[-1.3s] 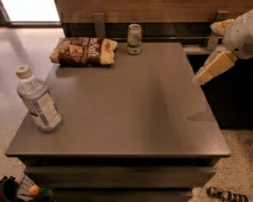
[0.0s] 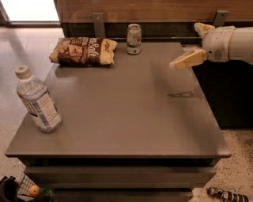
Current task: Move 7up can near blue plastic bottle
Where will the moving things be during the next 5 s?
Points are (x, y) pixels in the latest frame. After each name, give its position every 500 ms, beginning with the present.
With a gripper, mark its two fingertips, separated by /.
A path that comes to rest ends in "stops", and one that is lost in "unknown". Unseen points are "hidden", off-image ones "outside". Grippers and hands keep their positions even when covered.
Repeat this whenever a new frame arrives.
robot gripper: (172, 66)/(196, 25) (163, 56)/(188, 23) (157, 50)/(181, 24) (148, 46)/(172, 25) (137, 42)/(161, 24) (128, 41)/(152, 26) (124, 42)/(143, 29) (122, 42)/(131, 33) (123, 40)/(126, 35) stops

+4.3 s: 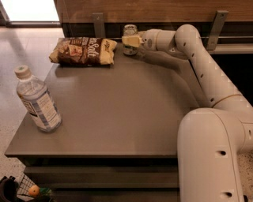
7up can: (130, 40) (130, 40) (132, 39) (133, 42) (135, 46) (126, 54) (123, 57) (114, 65) (100, 77) (86, 91) (78, 102)
robot gripper: (123, 40)/(125, 35) (122, 40)/(125, 34) (124, 39)/(127, 33) (125, 44)/(128, 36) (126, 48)/(130, 39) (118, 58)/(121, 46) (114, 61)/(117, 49) (104, 70)/(108, 57) (90, 83)/(94, 69) (75, 96)/(79, 82) (67, 109)/(70, 93)

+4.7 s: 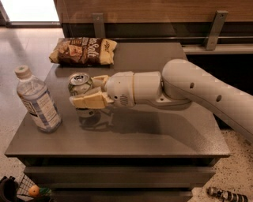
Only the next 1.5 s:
7up can: (83, 95) (76, 106) (73, 110) (72, 110)
robot gripper: (72, 101)/(75, 86) (65, 114)/(68, 97) (62, 118)/(64, 101) (61, 118)/(64, 101)

